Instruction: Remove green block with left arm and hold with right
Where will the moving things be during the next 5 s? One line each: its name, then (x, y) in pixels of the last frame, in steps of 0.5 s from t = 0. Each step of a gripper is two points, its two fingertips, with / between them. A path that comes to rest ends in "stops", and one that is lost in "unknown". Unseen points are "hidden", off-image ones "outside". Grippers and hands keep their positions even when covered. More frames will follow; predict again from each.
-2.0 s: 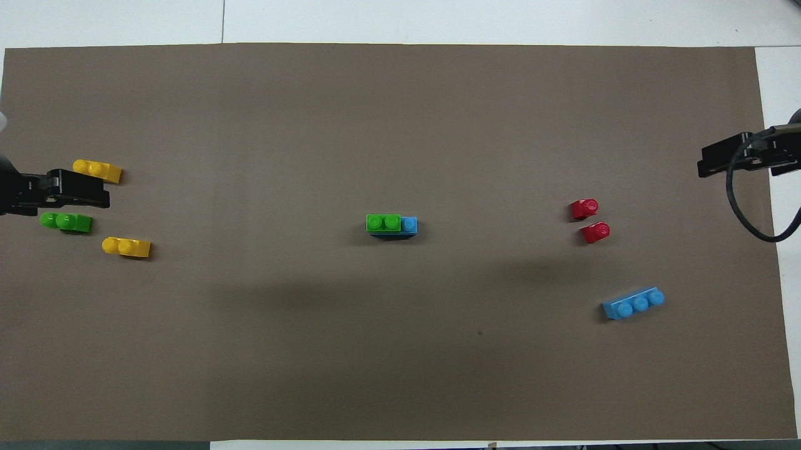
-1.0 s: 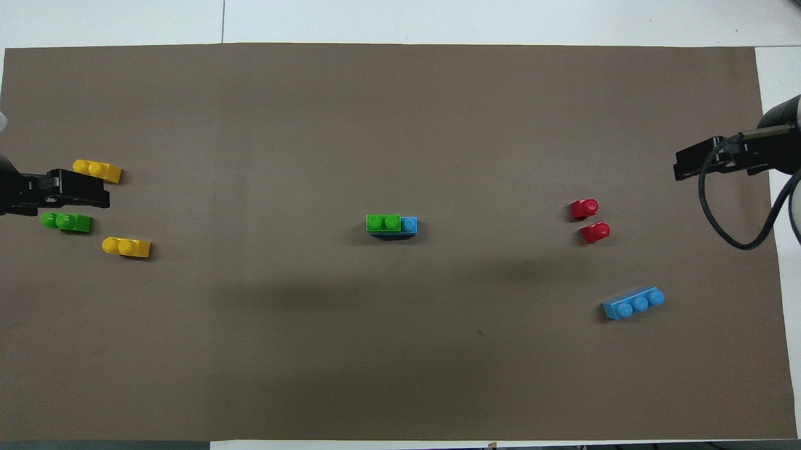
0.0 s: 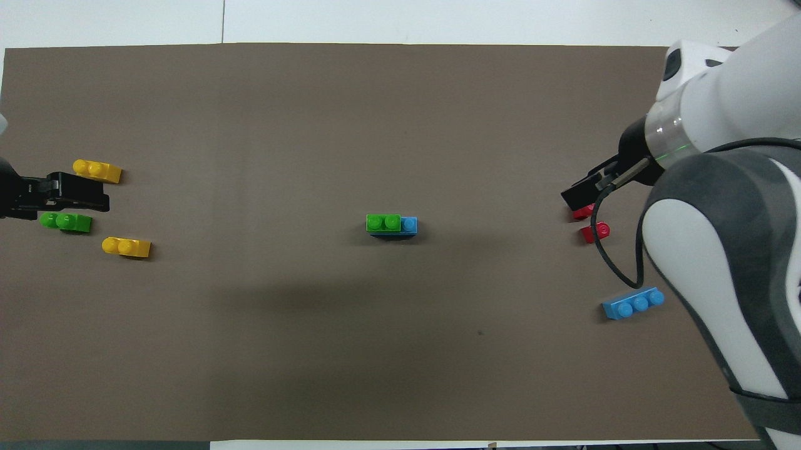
robot's left gripper: (101, 202)/(32, 210) (108, 202)/(42, 222) (152, 198)/(93, 234) (198, 203)/(154, 255) (254, 221)/(230, 280) (300, 216)/(292, 275) (335, 207)/(335, 261) (348, 204)/(351, 254) (352, 199)/(358, 248) (368, 198)/(375, 243) (367, 196)/(375, 241)
robot's right gripper: (614, 164)/(567, 197) (531, 160)/(499, 202) (485, 170)/(465, 216) (453, 185)/(444, 232) (430, 213)/(427, 259) (426, 212)/(427, 258) (422, 206)/(421, 250) (410, 209)/(411, 253) (410, 211)/(411, 254) (410, 211)/(412, 254) (409, 217)/(410, 247)

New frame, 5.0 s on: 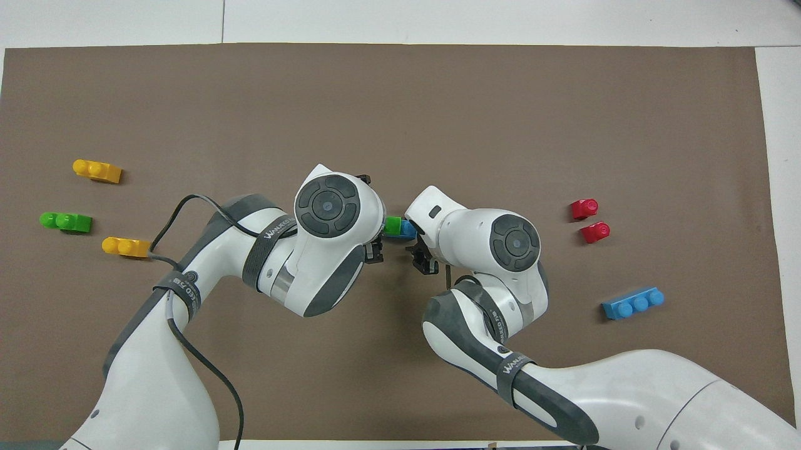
green block: (384, 225) (383, 232) (383, 233) (383, 233) (383, 231) (377, 224) (357, 220) (319, 210) (273, 201) (225, 197) (199, 202)
robot's left gripper: (367, 196)/(375, 241) (368, 197)/(376, 242) (372, 200)/(379, 245) (371, 203)/(378, 247) (373, 213)/(377, 237) (369, 213)/(372, 231) (349, 212)/(352, 230) (311, 201)/(314, 219) (266, 190)/(268, 209) (208, 186)/(208, 204) (169, 190)/(166, 208)

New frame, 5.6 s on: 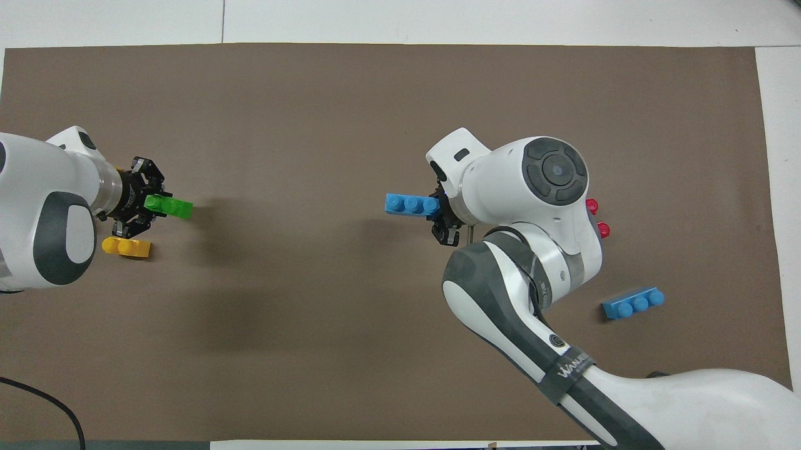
blue block: (412, 205) (494, 184) (576, 174) (652, 177) (658, 193) (645, 212) (638, 224) stops
robot's left gripper: (164, 193)/(159, 210) (169, 190)/(165, 206) (163, 188)/(159, 204) (165, 186)/(160, 201) (166, 185)/(160, 200) (167, 185)/(159, 203) (158, 170)/(140, 212) (140, 161)/(115, 204) (125, 166)/(81, 200) (108, 187)/(50, 207) (100, 193)/(36, 202)
robot's right gripper: (435, 199)/(433, 216) (514, 182)/(508, 200) (602, 175)/(593, 191) (681, 183)/(669, 197) (679, 207)/(663, 213) (662, 228)/(646, 232) (655, 237)/(639, 240) (668, 236)/(629, 245) (701, 204)/(653, 218) (661, 198)/(609, 227) (670, 200)/(616, 229)

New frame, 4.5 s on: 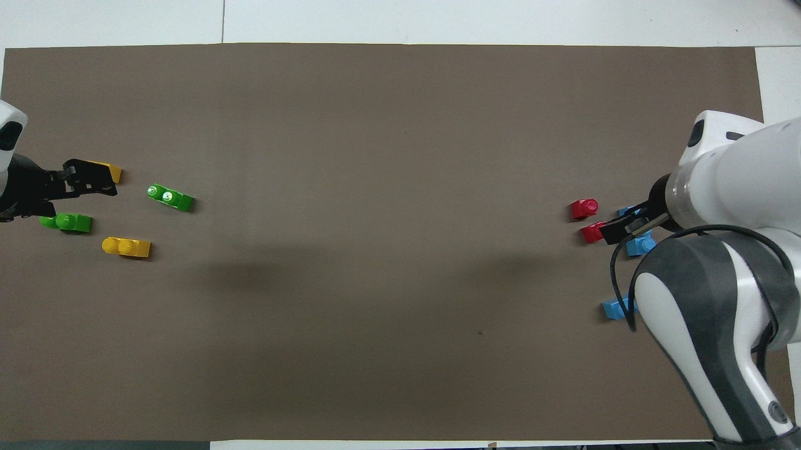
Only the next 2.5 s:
robot's left gripper: (108, 188)/(50, 207) (100, 193)/(36, 202) (84, 193)/(16, 202) (99, 192)/(31, 199) stops
robot's right gripper: (660, 198)/(609, 227) (671, 200)/(617, 229) (720, 192)/(660, 208) (744, 177)/(681, 187) (767, 168)/(701, 175) (766, 168)/(700, 172)

